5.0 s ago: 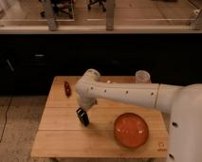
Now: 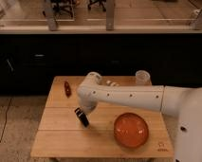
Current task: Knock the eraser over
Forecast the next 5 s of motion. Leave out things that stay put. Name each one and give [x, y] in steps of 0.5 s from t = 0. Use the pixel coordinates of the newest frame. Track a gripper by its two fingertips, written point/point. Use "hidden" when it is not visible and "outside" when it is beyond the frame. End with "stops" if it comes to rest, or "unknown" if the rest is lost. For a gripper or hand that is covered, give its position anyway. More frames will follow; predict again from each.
robot's right gripper: [85, 113]/[84, 112] [84, 113]/[83, 111] [84, 113]/[83, 111] [84, 112]/[83, 111] [84, 112]/[83, 111] [86, 109]/[85, 108] [89, 106]/[88, 105] [93, 103]/[92, 102] [94, 103]/[93, 102] [92, 107]/[91, 105] [85, 112]/[84, 111]

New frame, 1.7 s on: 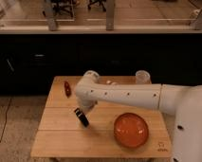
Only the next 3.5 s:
robot's right gripper: [84, 112]/[83, 111] [84, 111]/[83, 110] [87, 108]/[86, 106] [91, 105]/[90, 104] [94, 103]/[93, 101] [94, 104]/[93, 103] [90, 108]/[89, 107] [81, 116]/[80, 115]

